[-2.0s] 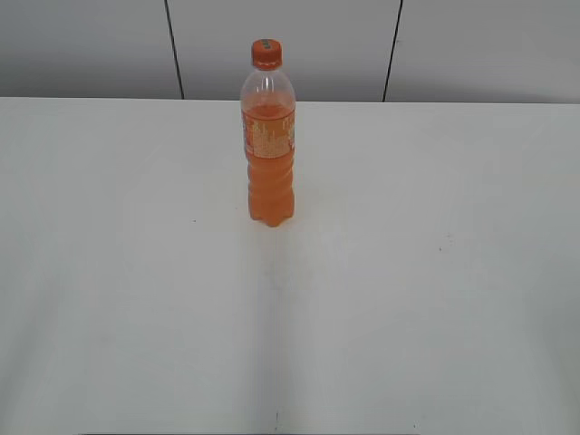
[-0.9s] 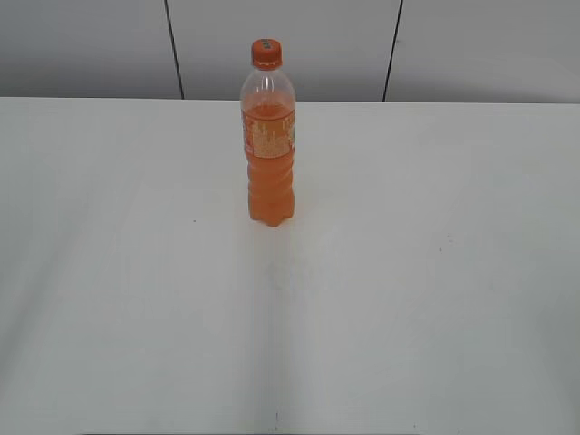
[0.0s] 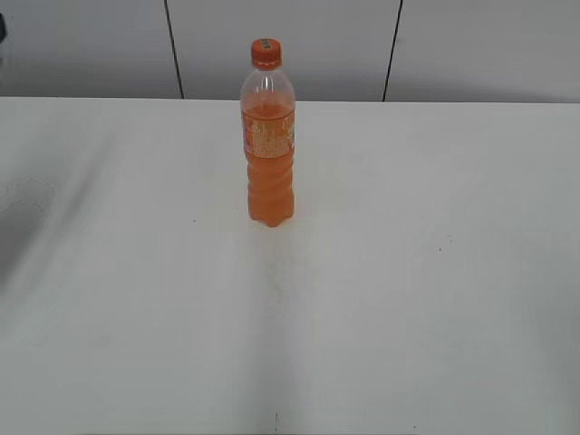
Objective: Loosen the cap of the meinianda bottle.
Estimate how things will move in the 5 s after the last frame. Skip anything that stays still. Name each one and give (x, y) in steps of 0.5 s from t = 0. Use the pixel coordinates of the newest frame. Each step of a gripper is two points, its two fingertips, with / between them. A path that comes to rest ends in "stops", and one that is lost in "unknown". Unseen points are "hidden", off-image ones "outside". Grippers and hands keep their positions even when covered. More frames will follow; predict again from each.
orange soda bottle: (269, 142) (269, 142) (269, 142) (269, 142) (269, 142) (269, 142) (268, 144) (265, 155) (271, 174) (281, 189) (291, 203)
orange bottle cap: (266, 53) (266, 53) (266, 53) (266, 53) (266, 53) (266, 52) (266, 54) (265, 68) (278, 79) (285, 95) (292, 110)
robot's left gripper: outside/(1, 11) (67, 97)/(110, 108) (156, 169)/(184, 190) (248, 155)/(274, 181) (273, 143)/(299, 166) (279, 153)/(305, 175) (284, 157)/(301, 172) (286, 170)/(297, 191) (285, 206)/(294, 230) (313, 229)/(322, 254) (314, 229)/(323, 254)

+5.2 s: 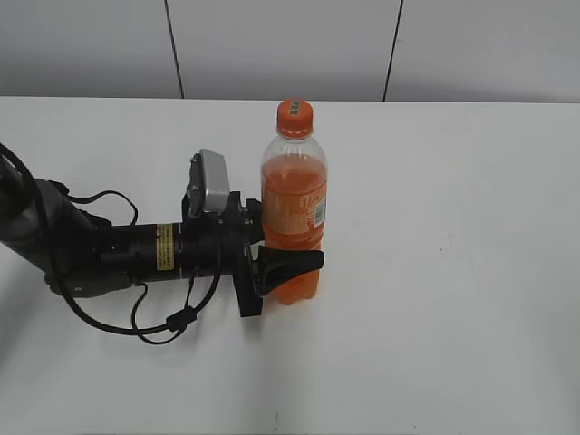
robot's right gripper: outside outside outside outside outside (545, 70)/outside (374, 70)/(431, 79) (282, 87)/(341, 92) (278, 102)/(336, 105) (262, 105)/(322, 99) (263, 119)/(316, 112)

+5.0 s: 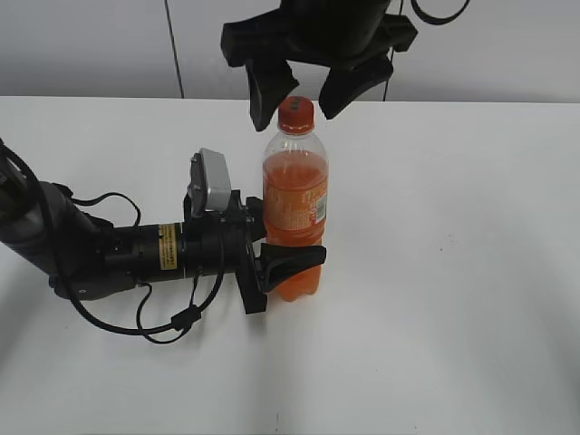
orange bottle cap: (295, 112) (295, 114) (292, 115) (283, 119) (285, 119) (290, 116) (296, 111) stops
robot's right gripper: (262, 120)/(317, 112) (280, 119)/(305, 112) (284, 124)/(297, 107) (282, 132)/(277, 109) (286, 132)/(278, 108) (283, 140)/(279, 90) (257, 52)/(310, 35) (262, 82)/(310, 71) (268, 119)/(314, 107) (280, 118)/(309, 110) (293, 118)/(310, 104)

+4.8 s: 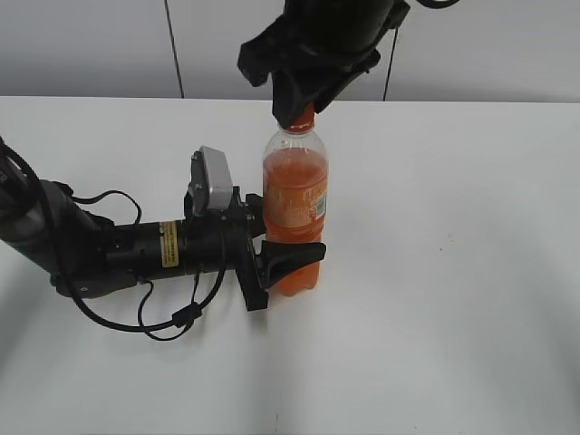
robot's right gripper: (290, 117)/(312, 106) (299, 120)/(303, 99) (297, 121)/(286, 99) (285, 109)/(282, 102) (290, 73)/(320, 52) (270, 53)/(332, 45) (263, 100)/(319, 89) (272, 117)/(318, 104) (287, 113)/(311, 105) (291, 117)/(307, 101) (289, 124)/(288, 101)

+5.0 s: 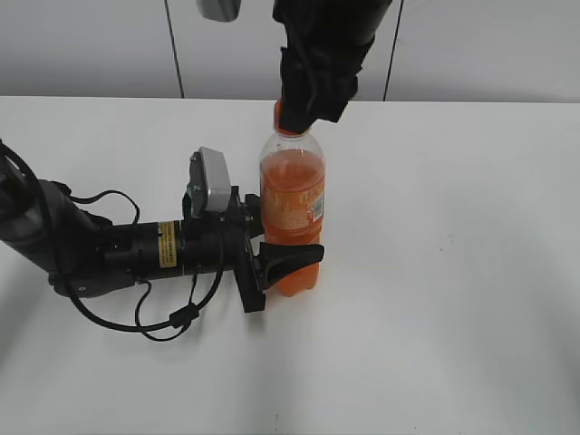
robot's right gripper: (290, 123)/(290, 101) (292, 125)/(281, 102) (291, 126)/(282, 101) (279, 111)/(295, 68) (281, 68)/(331, 60) (277, 96)/(325, 87) (276, 118)/(319, 107) (286, 117)/(308, 107) (290, 124)/(297, 103) (295, 126)/(289, 103) (299, 127)/(284, 103)

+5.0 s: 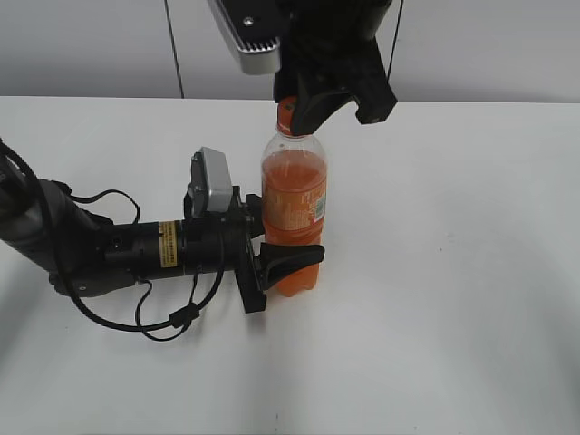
orange bottle cap: (295, 112) (295, 110) (295, 110) (295, 110) (296, 110) (296, 111) (295, 111) (295, 109) (296, 105) (317, 67) (387, 89)
robot's right gripper: (299, 127)/(284, 103) (299, 138)/(279, 95) (284, 94)/(310, 53) (278, 71)/(335, 59) (269, 113)/(322, 100) (282, 113)/(307, 105) (284, 118)/(301, 102) (291, 119)/(291, 96) (292, 117)/(288, 93) (301, 78)/(301, 53) (371, 61)/(389, 50)

